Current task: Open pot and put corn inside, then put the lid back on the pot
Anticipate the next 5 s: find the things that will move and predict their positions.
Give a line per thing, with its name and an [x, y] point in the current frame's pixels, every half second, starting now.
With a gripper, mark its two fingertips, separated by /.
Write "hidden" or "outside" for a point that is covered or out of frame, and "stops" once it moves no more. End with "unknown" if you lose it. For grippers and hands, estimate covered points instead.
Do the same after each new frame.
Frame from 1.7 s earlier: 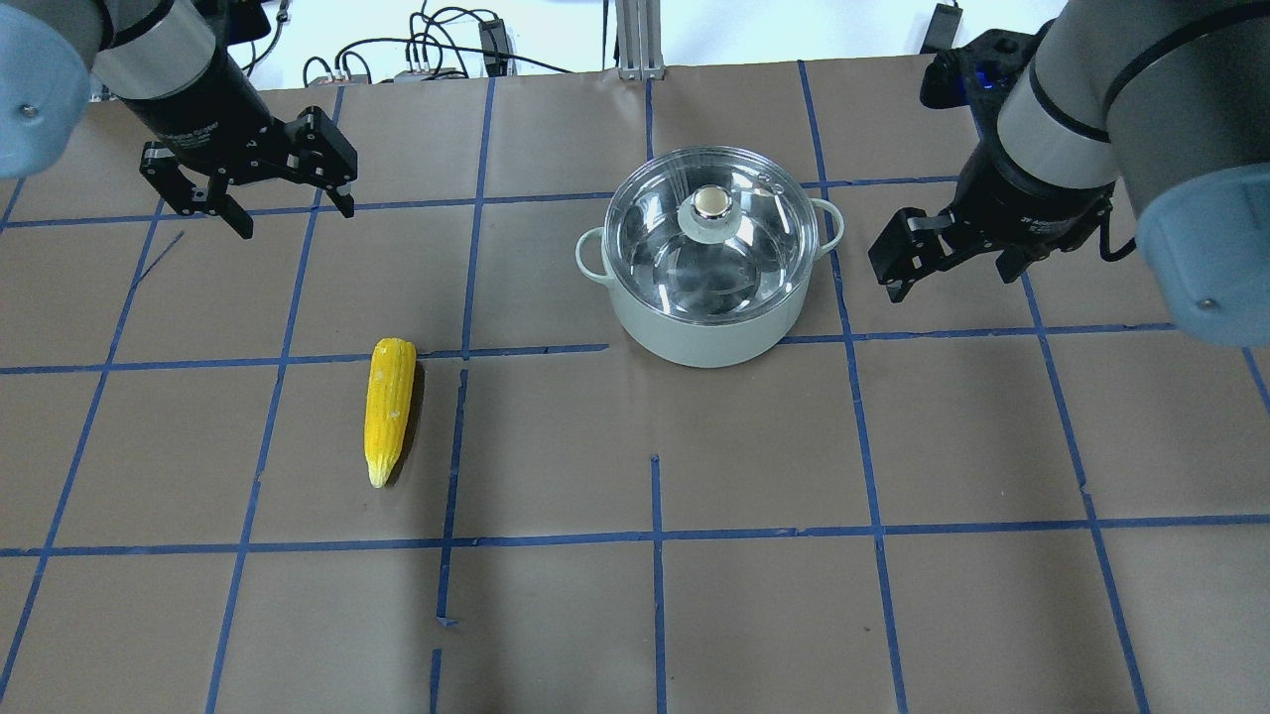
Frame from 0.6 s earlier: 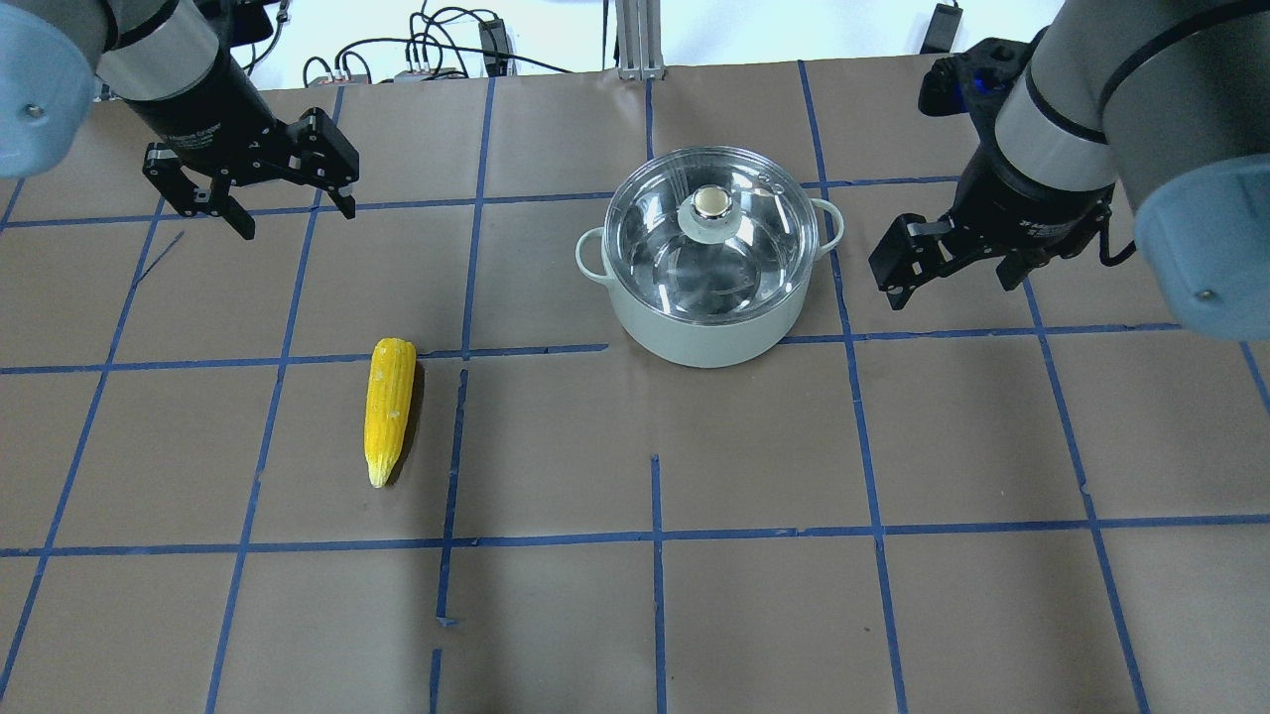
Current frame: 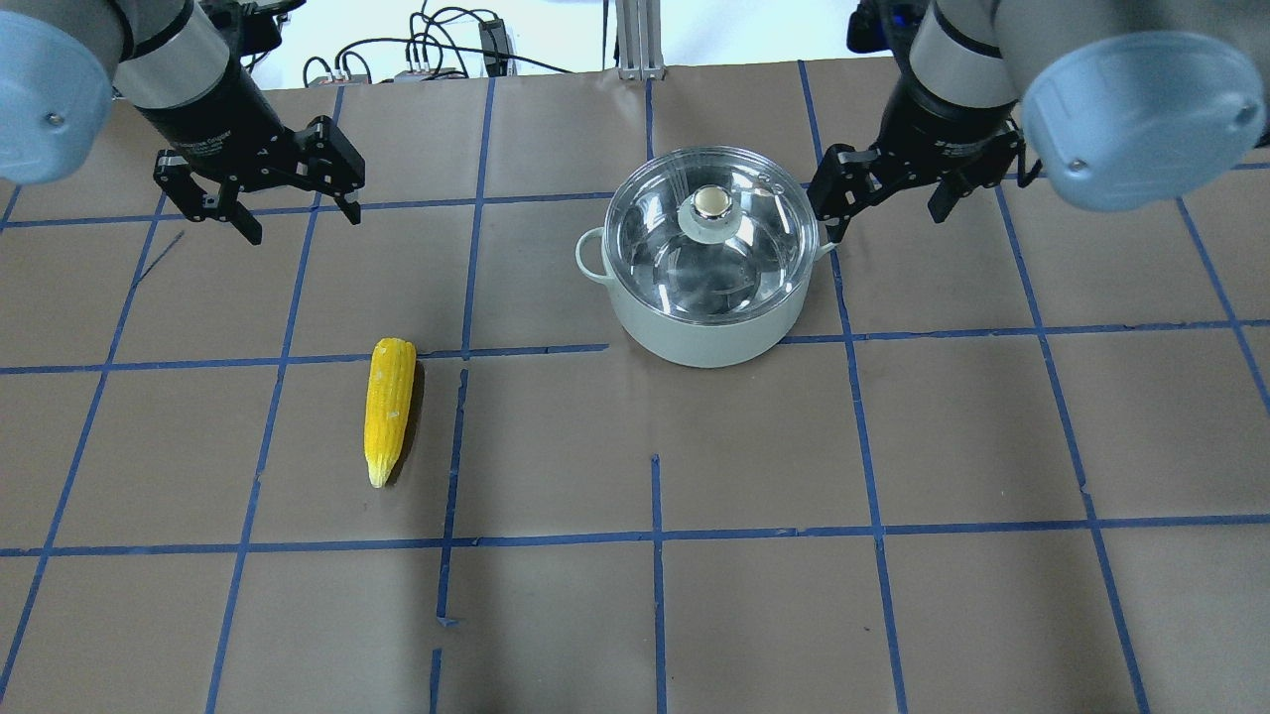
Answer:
glass pot lid: [710, 234] [710, 234] [710, 234] [710, 234] [710, 234] [710, 234] [713, 231] [719, 211] [758, 179] [827, 168] [898, 176]
robot's left gripper: [262, 237]/[353, 218] [264, 236]/[355, 217] [263, 232]/[354, 213] [262, 232]/[353, 213] [263, 237]/[354, 218] [265, 238]/[355, 219] [267, 240]/[357, 222] [266, 237]/[357, 219] [268, 244]/[358, 226] [317, 289]/[399, 273] [367, 337]/[438, 326]
robot's right gripper: [832, 237]/[925, 221] [740, 212]/[825, 197] [698, 203]/[776, 188] [678, 207]/[754, 192] [674, 215]/[749, 200] [678, 221]/[744, 208] [689, 217]/[730, 209] [692, 189]/[734, 181] [733, 154]/[778, 142] [789, 145]/[837, 132] [871, 149]/[922, 134]

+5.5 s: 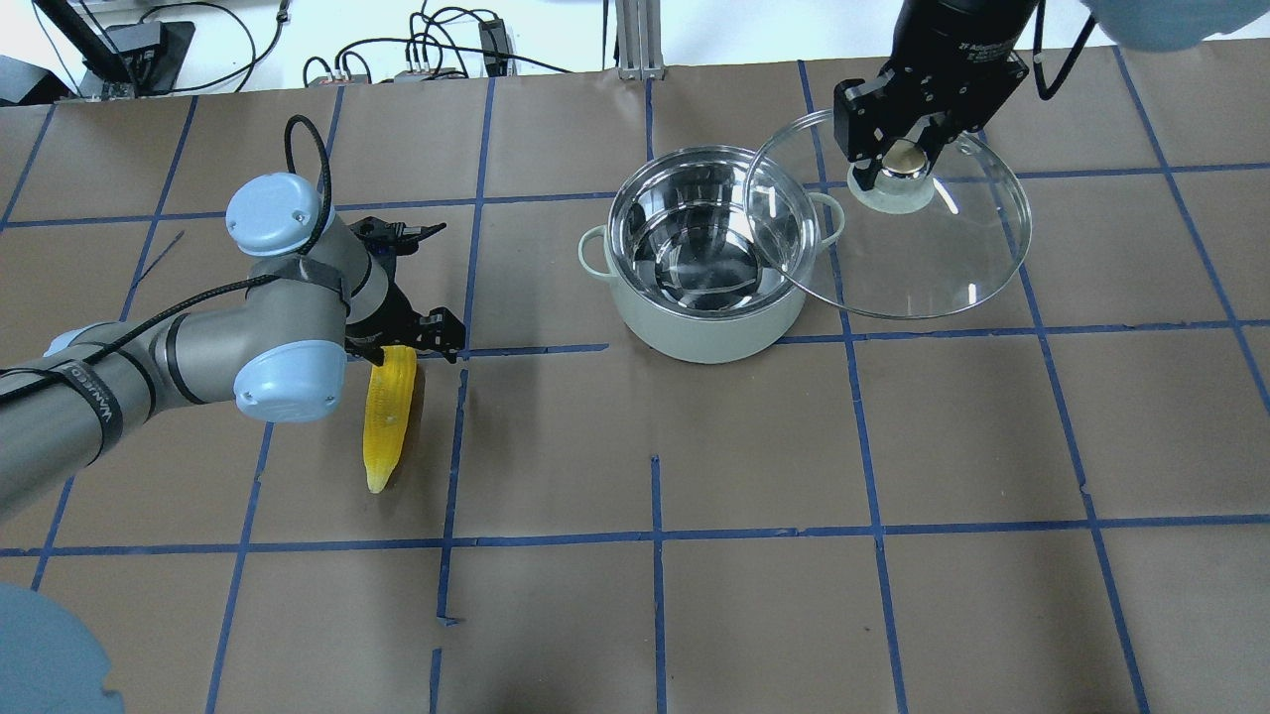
glass pot lid: [887, 210] [920, 191] [928, 190] [926, 190] stops
yellow corn cob: [389, 415] [391, 415] [389, 415] [388, 415] [387, 416] [388, 415] [391, 402] [385, 335] [415, 295] [561, 250] [637, 239]
robot's left gripper: [382, 359]/[450, 355] [376, 352]/[444, 348] [374, 355]/[441, 358] [353, 369]/[417, 374] [354, 374]/[417, 377] [369, 378]/[416, 377] [384, 361]/[404, 359] [357, 301]/[380, 295] [450, 239]/[474, 229] [554, 211]/[576, 198] [629, 205]/[649, 192]
robot's right gripper: [861, 186]/[912, 174] [891, 168]/[943, 154] stops

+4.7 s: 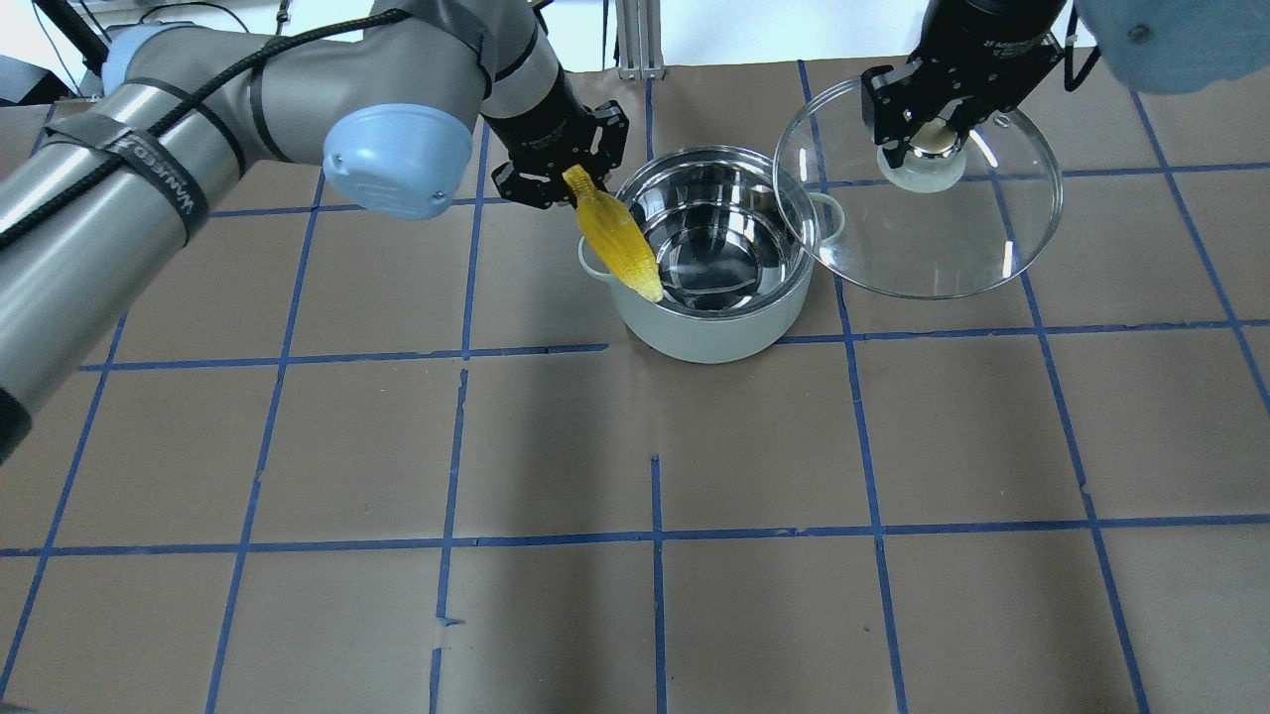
glass pot lid: [917, 186] [918, 187] [919, 188] [915, 187] [909, 188] [824, 184] [769, 190] [745, 201] [721, 212] stops
yellow corn cob: [615, 234] [647, 241] [678, 248] [698, 250] [706, 250] stops
robot's left gripper: [588, 207]/[609, 195] [643, 204]/[662, 190] [652, 209]/[681, 187] [621, 208]/[687, 163] [556, 189]/[628, 161] [464, 208]/[542, 190] [362, 278]/[445, 274] [289, 286]/[373, 285] [269, 272]/[357, 263] [274, 273]/[363, 248] [273, 258]/[362, 231]
robot's right gripper: [890, 164]/[942, 151] [890, 165]/[943, 152] [890, 165]/[943, 152] [888, 163]/[942, 150] [862, 163]/[914, 152] [777, 156]/[825, 147] [736, 175]/[781, 167] [712, 186]/[755, 179] [695, 194]/[737, 188] stops

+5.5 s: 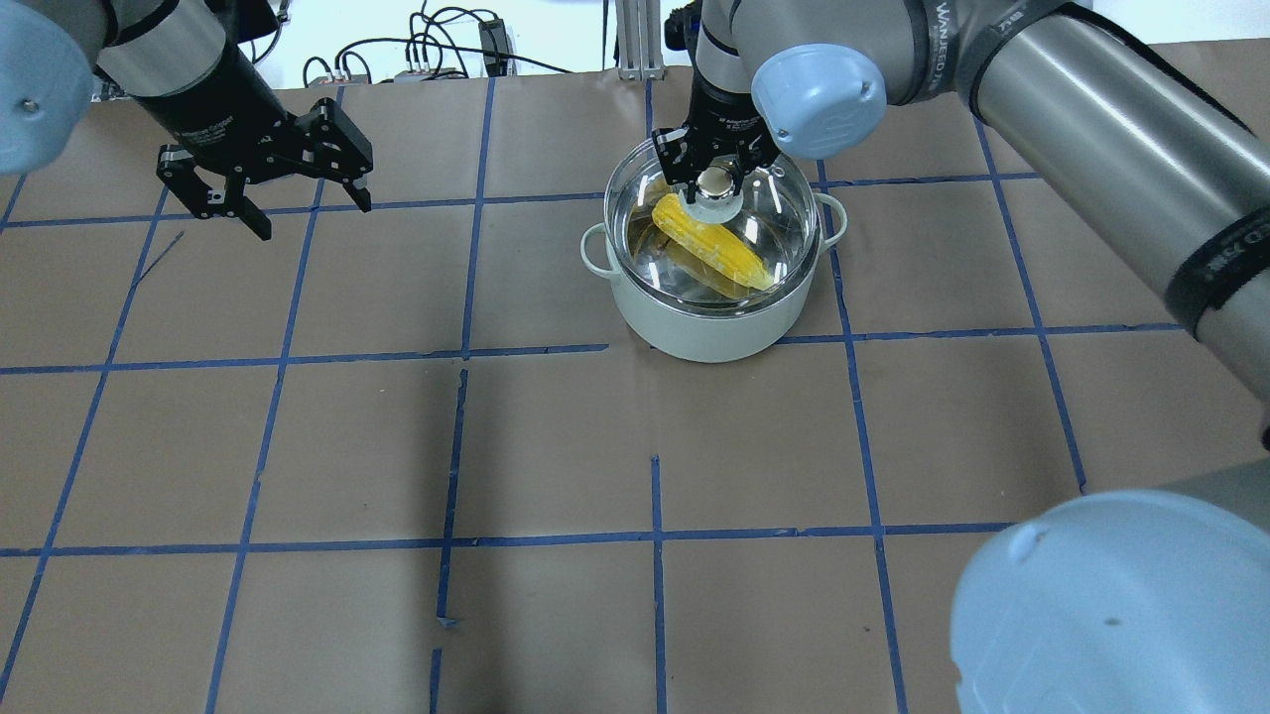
robot's right gripper: [689, 201]/[729, 194] [691, 201]/[731, 194] [692, 204]/[732, 197] [692, 206]/[732, 199] [692, 206]/[732, 199] [693, 206]/[733, 199] [694, 205]/[734, 198] [694, 205]/[734, 198] [686, 207]/[740, 197] [683, 202]/[744, 192] [692, 163]/[760, 153]

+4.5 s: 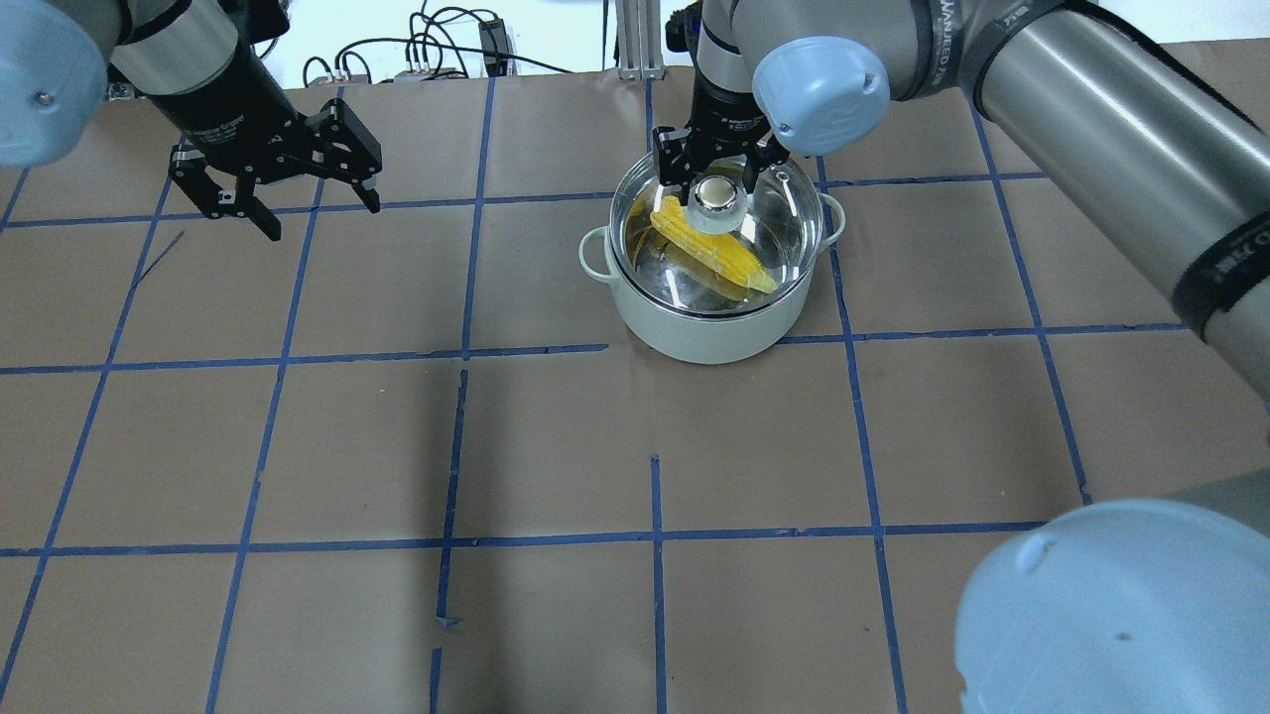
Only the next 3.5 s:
robot's left gripper: [283, 235]/[373, 209] [281, 249]/[372, 225] [282, 252]/[374, 231] [283, 251]/[376, 232] [277, 250]/[371, 232] [279, 256]/[373, 238] [281, 252]/[373, 234] [283, 245]/[375, 227]
robot's right gripper: [683, 201]/[744, 191] [694, 161]/[761, 151] [737, 118]/[811, 108] [811, 95]/[892, 82] [853, 180]/[947, 164] [880, 246]/[980, 230] [890, 269]/[990, 251] [885, 281]/[984, 262]

